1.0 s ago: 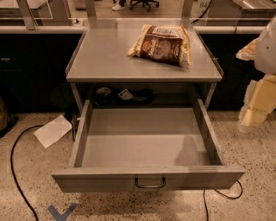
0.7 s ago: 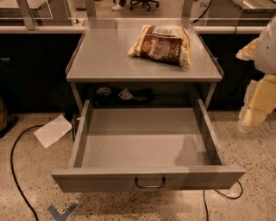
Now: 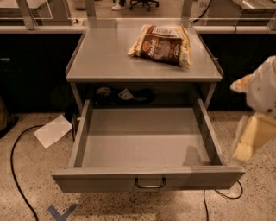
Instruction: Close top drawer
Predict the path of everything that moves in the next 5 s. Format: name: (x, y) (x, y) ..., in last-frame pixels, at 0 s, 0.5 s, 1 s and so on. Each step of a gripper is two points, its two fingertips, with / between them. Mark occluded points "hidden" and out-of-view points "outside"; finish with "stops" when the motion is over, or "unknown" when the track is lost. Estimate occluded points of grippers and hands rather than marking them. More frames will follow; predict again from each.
grey top drawer with black handle: (146, 141) (146, 141) (146, 141) (146, 141) (146, 141) (146, 141) (146, 141) (146, 138) (146, 136) (145, 128) (144, 123)
black bundle with white tag: (124, 96) (124, 96) (124, 96) (124, 96) (124, 96) (124, 96) (124, 96) (124, 94) (124, 92) (124, 87) (124, 85)
robot gripper with yellow fingers: (232, 87)/(234, 161) (231, 123)/(232, 196) (229, 159)/(228, 217) (222, 175)/(220, 197) (214, 190)/(213, 199) (202, 199)/(203, 206) (188, 197)/(190, 202) (185, 189)/(186, 194) (181, 181)/(182, 186) (172, 169)/(173, 174) (169, 162)/(170, 166)

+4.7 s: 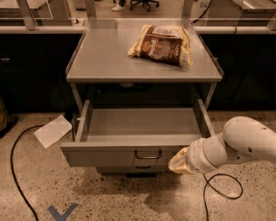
grey top drawer with black handle: (144, 123) (144, 123) (144, 122) (144, 119) (144, 117) (144, 109) (144, 107) (144, 107) (143, 104) (143, 100) (142, 97)
robot gripper with yellow fingers: (169, 164)/(170, 168) (169, 161)/(170, 165) (169, 155)/(169, 160) (168, 149)/(169, 153) (168, 142)/(168, 145) (168, 131)/(168, 134) (168, 122)/(168, 126) (168, 123)/(168, 126) (168, 120)/(168, 124) (168, 116)/(168, 120) (166, 113)/(166, 116)

